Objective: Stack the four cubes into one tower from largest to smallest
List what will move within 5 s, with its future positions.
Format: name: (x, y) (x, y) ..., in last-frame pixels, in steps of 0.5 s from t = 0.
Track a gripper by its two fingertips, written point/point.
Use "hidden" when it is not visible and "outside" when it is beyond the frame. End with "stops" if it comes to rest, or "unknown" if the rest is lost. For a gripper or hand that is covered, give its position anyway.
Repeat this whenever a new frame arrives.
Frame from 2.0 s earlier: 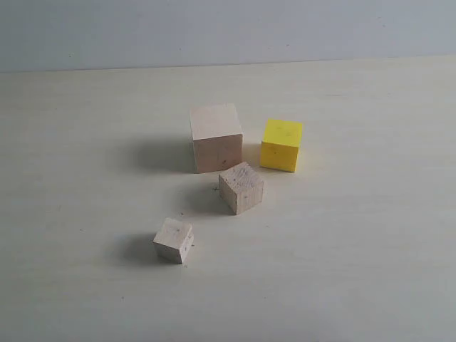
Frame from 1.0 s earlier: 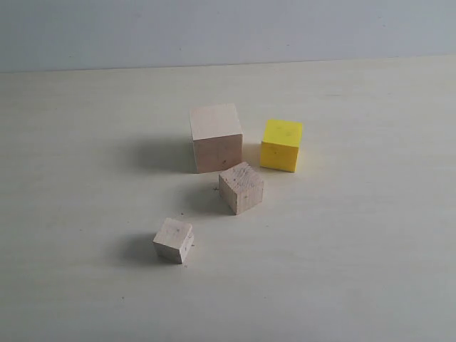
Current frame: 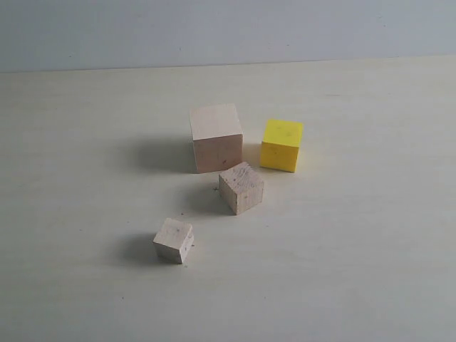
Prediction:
large wooden cube: (216, 138) (216, 138) (216, 138) (216, 138) (216, 138) (216, 138) (216, 138) (216, 138) (216, 138) (222, 151) (227, 160)
robot's left gripper: outside outside outside (35, 57)/(36, 57) (118, 70)/(118, 70) (168, 74)/(169, 74) (184, 43)/(185, 43) (194, 55)/(194, 55) (217, 82)/(217, 82) (218, 113)/(219, 113) (227, 131)/(228, 131)
robot's right gripper: outside outside (407, 45)/(407, 45) (406, 25)/(407, 25) (367, 68)/(368, 68) (357, 85)/(357, 85) (351, 102)/(351, 102) (345, 98)/(345, 98) (344, 99)/(345, 99) (344, 104)/(344, 104) (343, 113)/(343, 113)

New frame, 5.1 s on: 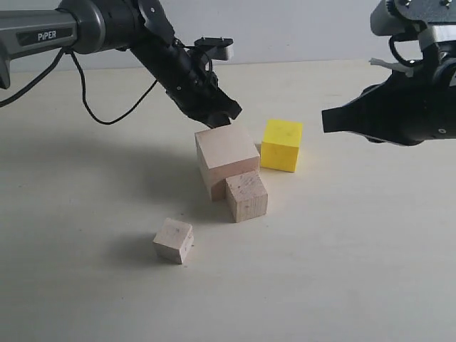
large wooden cube: (227, 161) (227, 161) (227, 161) (227, 161) (226, 161) (224, 162) (223, 162) (220, 162) (217, 162) stops
robot's left gripper: (228, 132)/(228, 132) (221, 121)/(221, 121) (189, 89)/(190, 89) (168, 124)/(169, 124) (163, 144)/(163, 144) (165, 141)/(166, 141) (163, 150)/(164, 150) (173, 150)/(174, 150) (185, 154)/(186, 154) stops
robot's right gripper: (339, 123)/(339, 123) (315, 157)/(315, 157) (276, 149)/(276, 149) (271, 150)/(272, 150) (272, 150)/(272, 150) (268, 171)/(268, 171) (250, 169)/(250, 169) (249, 169)/(249, 168) (247, 163)/(247, 163) (243, 157)/(243, 157) (246, 154)/(246, 154)

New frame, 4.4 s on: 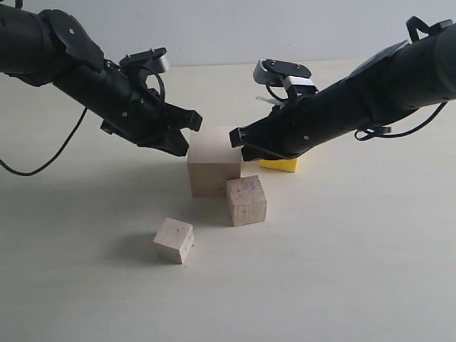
robot's left gripper: (186, 152)/(186, 152) (186, 151)/(186, 151) (186, 152)/(186, 152) (186, 152)/(186, 152) (159, 170)/(160, 170) (216, 199)/(217, 199) (223, 212)/(224, 212) (224, 170)/(225, 170) (207, 170)/(207, 170) (203, 158)/(204, 158) (203, 156)/(204, 156)
robot's right gripper: (243, 157)/(243, 157) (246, 154)/(246, 154) (243, 149)/(243, 149) (245, 150)/(245, 150) (275, 155)/(275, 155) (281, 170)/(281, 170) (278, 177)/(278, 177) (277, 183)/(290, 181) (255, 173)/(301, 172) (240, 182)/(286, 177) (229, 197)/(274, 191)

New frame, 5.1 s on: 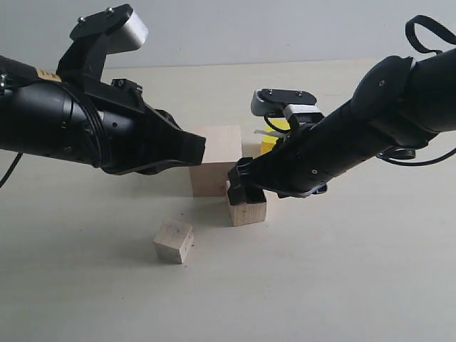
robot's left gripper: (203, 155)/(204, 155) (203, 150)/(203, 150) (201, 141)/(202, 141) (201, 140)/(202, 140) (201, 140)/(202, 140) (201, 140)/(202, 140) (201, 139)/(202, 139) (201, 139)/(202, 139) (201, 139)/(202, 139) (200, 130)/(201, 130) (200, 129)/(201, 129)
robot's right gripper: (229, 201)/(275, 194) (229, 198)/(274, 192) (225, 209)/(270, 203) (231, 208)/(265, 204) (244, 206)/(267, 204) (239, 221)/(281, 215) (231, 201)/(274, 195) (224, 181)/(267, 177) (233, 188)/(277, 184) (232, 193)/(276, 190) (230, 194)/(274, 191)

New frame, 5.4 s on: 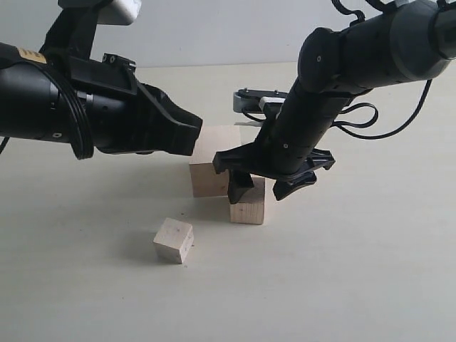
medium wooden cube: (247, 200) (252, 198) (279, 187) (338, 172) (347, 174) stops
robot's left gripper: (200, 129)/(201, 129) (200, 129)/(201, 129) (199, 129)/(200, 129) (199, 129)/(200, 129) (198, 129)/(199, 130) (200, 136)/(200, 137) (191, 125)/(191, 125) (173, 125)/(174, 125) (161, 132)/(161, 132) (145, 145)/(146, 145) (145, 146)/(146, 146)
robot's right gripper: (230, 202)/(274, 199) (241, 204)/(287, 202) (276, 200)/(323, 192) (349, 179)/(396, 158) (325, 170)/(374, 154) (299, 150)/(336, 126) (294, 87)/(334, 73) (273, 112)/(315, 111) (266, 108)/(313, 110) (264, 118)/(311, 126) (260, 126)/(304, 135)

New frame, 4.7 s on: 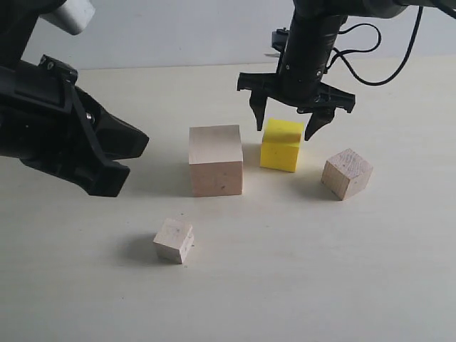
yellow cube: (281, 145) (281, 145) (286, 140) (291, 133) (280, 101) (268, 68) (248, 81) (230, 93) (224, 104) (218, 113) (215, 116)
robot's left gripper: (145, 145)/(146, 146) (145, 146)/(146, 146) (145, 146)/(145, 146) (145, 146)/(145, 146) (126, 146)/(126, 146) (117, 164)/(118, 164) (113, 161)/(113, 162) (110, 166)/(111, 167) (111, 164)/(111, 164) stops
robot's right gripper: (260, 128)/(305, 138) (260, 136)/(304, 145) (262, 142)/(300, 149) (270, 134)/(309, 132) (297, 77)/(328, 59) (263, 79)/(279, 56) (239, 100)/(250, 71) (232, 108)/(236, 75) (218, 125)/(220, 92) (218, 133)/(220, 100) (213, 133)/(216, 101)

